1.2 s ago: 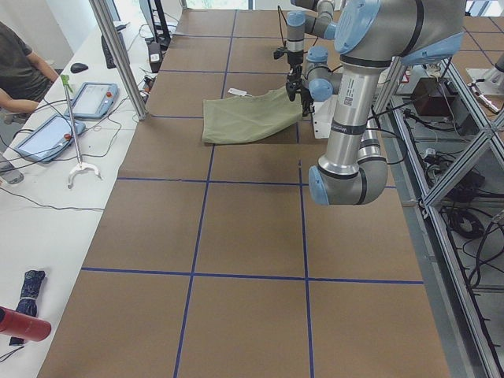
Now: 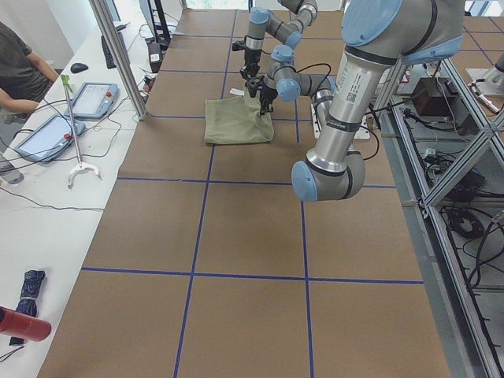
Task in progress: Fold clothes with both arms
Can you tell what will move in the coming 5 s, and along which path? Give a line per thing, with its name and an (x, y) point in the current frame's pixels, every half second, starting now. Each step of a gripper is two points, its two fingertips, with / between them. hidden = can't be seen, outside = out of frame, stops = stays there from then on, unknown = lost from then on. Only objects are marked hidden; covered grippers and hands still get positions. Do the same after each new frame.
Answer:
robot's left gripper: (262, 115)/(261, 114) (242, 121)/(242, 120) (234, 123)/(234, 122) (208, 129)/(208, 126) (184, 142)/(182, 128) (187, 153)/(190, 136) (184, 184)/(194, 167) (181, 226)/(198, 208) (196, 265)/(210, 243) (217, 272)/(229, 247) (220, 279)/(233, 253)
robot's right gripper: (247, 88)/(248, 88) (235, 92)/(235, 92) (226, 93)/(227, 93) (213, 98)/(215, 97) (197, 91)/(209, 86) (194, 62)/(202, 57) (213, 33)/(216, 26) (234, 18)/(233, 12) (244, 15)/(243, 9) (246, 11)/(247, 5) (249, 7)/(250, 1)

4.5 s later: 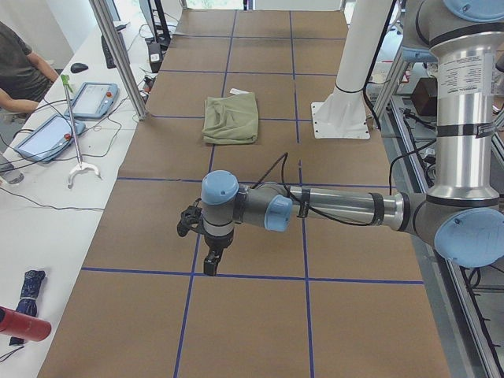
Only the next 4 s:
robot's left gripper: (218, 273)/(229, 248) (220, 279)/(233, 253) (220, 282)/(233, 256) (224, 284)/(234, 257) (229, 286)/(233, 258) stops

